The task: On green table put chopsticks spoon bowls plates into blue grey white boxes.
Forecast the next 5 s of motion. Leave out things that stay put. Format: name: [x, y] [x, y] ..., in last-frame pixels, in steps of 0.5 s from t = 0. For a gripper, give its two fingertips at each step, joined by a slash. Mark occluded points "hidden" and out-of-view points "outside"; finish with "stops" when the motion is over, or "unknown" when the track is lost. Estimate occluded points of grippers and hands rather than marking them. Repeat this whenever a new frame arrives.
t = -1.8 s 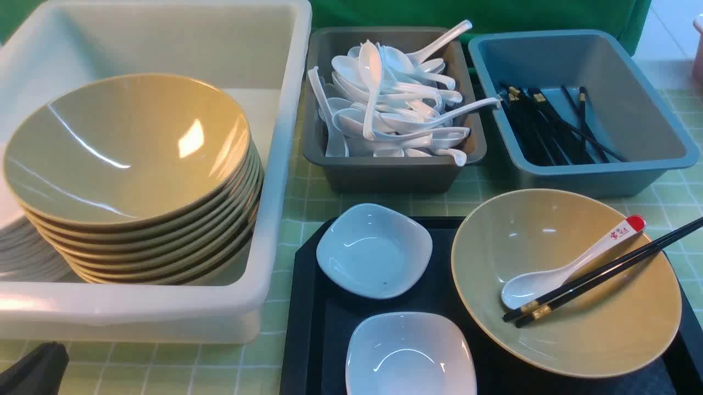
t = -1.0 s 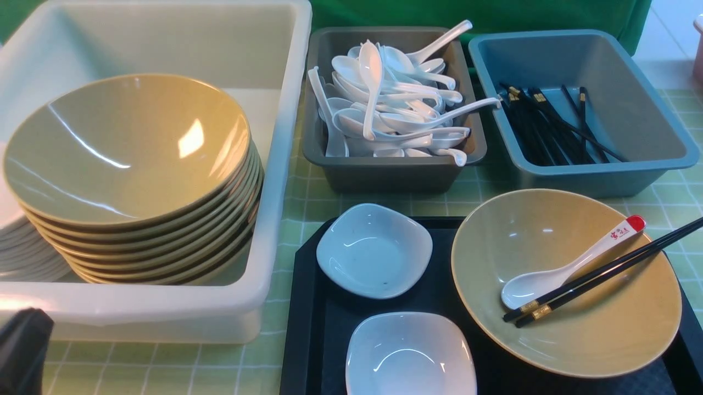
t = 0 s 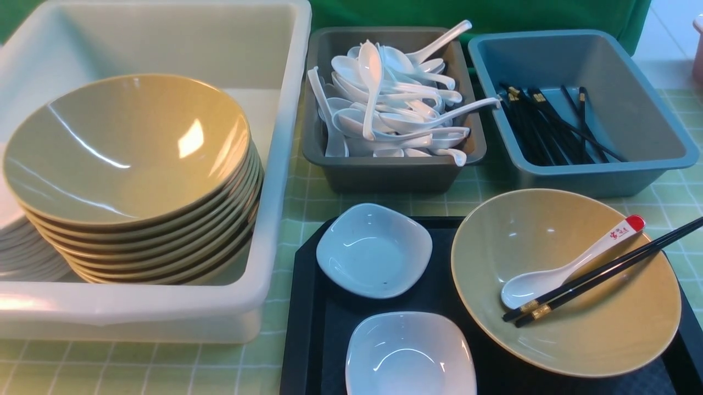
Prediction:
pair of black chopsticks: [607, 269] [607, 269] [607, 269] [607, 269] [607, 269] [607, 177] [597, 91] [570, 109] [543, 126] stops
robot's left gripper: outside outside [227, 264]/[228, 264] [246, 260]/[246, 260] [246, 260]/[246, 260] [247, 259]/[247, 259] [255, 228]/[255, 228] [259, 241]/[259, 241] [263, 297]/[264, 297] [326, 208]/[334, 215] [529, 230]/[553, 271]
robot's right gripper: outside outside [667, 248]/[675, 218] [623, 274]/[609, 233] [596, 272]/[591, 261] [588, 224]/[585, 212] [573, 39]/[582, 35] [554, 81]/[569, 81] outside outside outside

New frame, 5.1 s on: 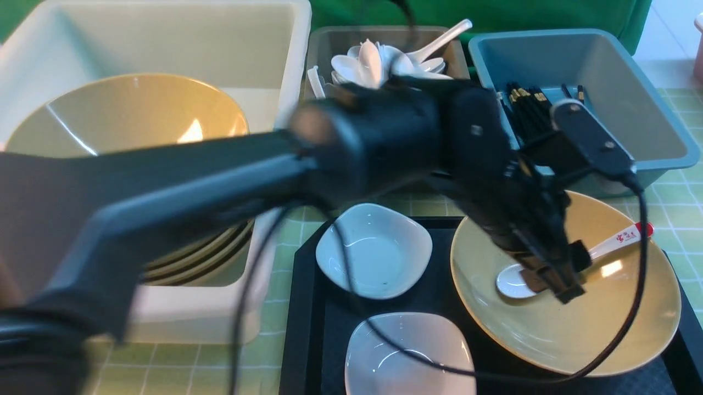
white spoon with red tip: [568, 264] [568, 264] [568, 267] [578, 183] [392, 46] [378, 66] [364, 85] hidden [361, 89] stops
large tan bowl: [566, 282] [566, 282] [566, 282] [566, 282] [566, 282] [566, 282] [566, 282] [566, 282] [568, 284] [554, 243] [405, 200]
robot's left gripper: [544, 234]/[568, 272] [579, 224]/[606, 255] [588, 254]/[594, 261] [598, 172]/[602, 176] outside [361, 38]/[367, 38] [358, 13]/[404, 18] [449, 210]/[495, 231] [467, 241]/[480, 245] [467, 199]/[468, 200] outside

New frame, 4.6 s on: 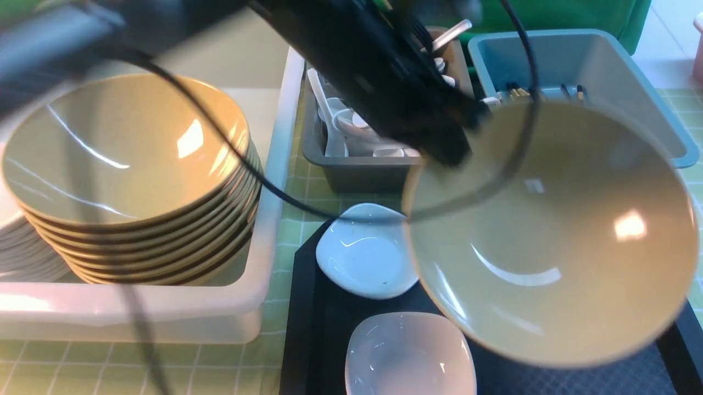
large tan bowl: [550, 233] [369, 191] [187, 150] [117, 137] stops
small white square dish: [375, 250] [375, 250] [375, 250] [375, 250] [375, 250] [375, 250] [374, 251] [387, 247] [469, 242] [530, 317] [535, 331]
robot's left gripper: [445, 150]/[447, 150] [47, 5]/[49, 5] [1, 141]/[2, 140] [2, 165]/[21, 155] outside/[51, 117] [137, 216]/[193, 232] [145, 226]/[197, 241] [146, 226]/[198, 241] [148, 226]/[200, 241] [163, 225]/[214, 240] [177, 202]/[228, 213]
robot's right gripper: outside outside outside [692, 177]/[694, 174] [552, 214]/[566, 210] [456, 223]/[479, 233] [429, 233]/[450, 243] [426, 241]/[428, 242] [551, 215]/[554, 216] [606, 313]/[610, 315] [601, 315]/[626, 322]

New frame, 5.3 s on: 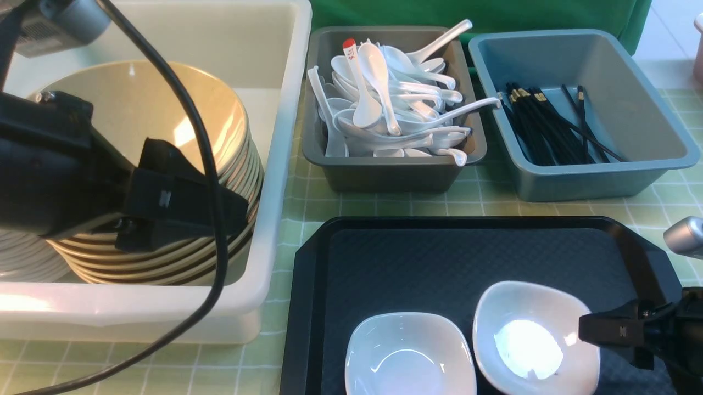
small white square dish: [536, 341] [538, 339] [538, 339] [538, 339] [537, 341] [497, 209] [171, 97] [31, 137] [0, 169] [0, 173] [0, 176]
robot's left gripper: [181, 205]/[232, 217] [237, 212]/[283, 215] [352, 249]/[399, 266] [429, 252]/[466, 275] [485, 306]/[497, 313] [474, 210]/[475, 211] [98, 63]/[99, 63] outside outside outside [73, 93]/[144, 95]
robot's right gripper: [599, 322]/[630, 328] [632, 257]/[663, 250] outside outside outside outside [646, 74]/[646, 70] [467, 175]/[467, 171] [468, 169]/[468, 163] [475, 174]/[475, 166] [677, 224]/[679, 214]

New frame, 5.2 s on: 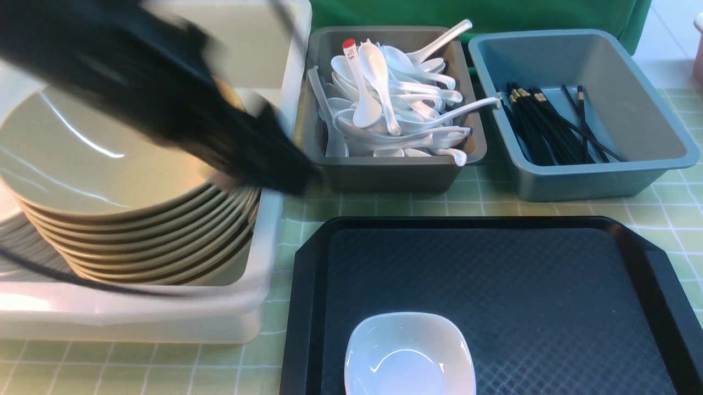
small white square dish: [411, 364] [411, 364] [403, 375] [403, 329] [361, 189] [71, 61] [3, 140] [0, 170] stops
robot's left gripper: [266, 151]/[305, 185] [379, 294]/[380, 328] [394, 329]/[397, 350] [406, 310]/[407, 311] [343, 121]/[344, 122] outside outside outside outside [5, 101]/[69, 104] [98, 301]/[98, 301]
robot's right gripper: outside outside outside outside outside [497, 227]/[499, 210] [457, 233]/[460, 217] [457, 239]/[460, 222] [462, 240]/[466, 222] outside outside

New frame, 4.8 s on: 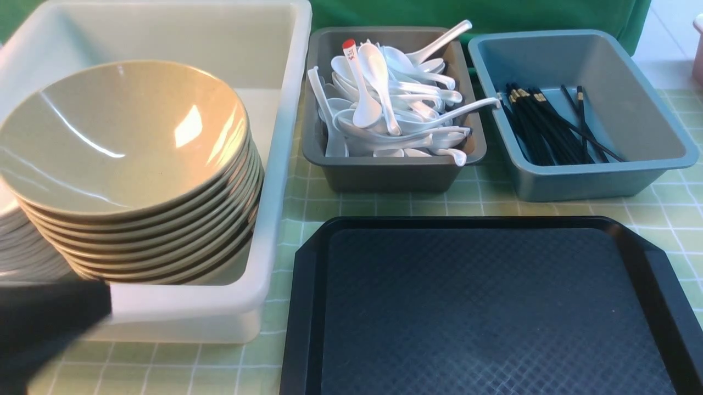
robot's left gripper: [93, 286]/[95, 286] [86, 266]/[86, 266] [122, 336]/[122, 336] [47, 352]/[47, 352] stops

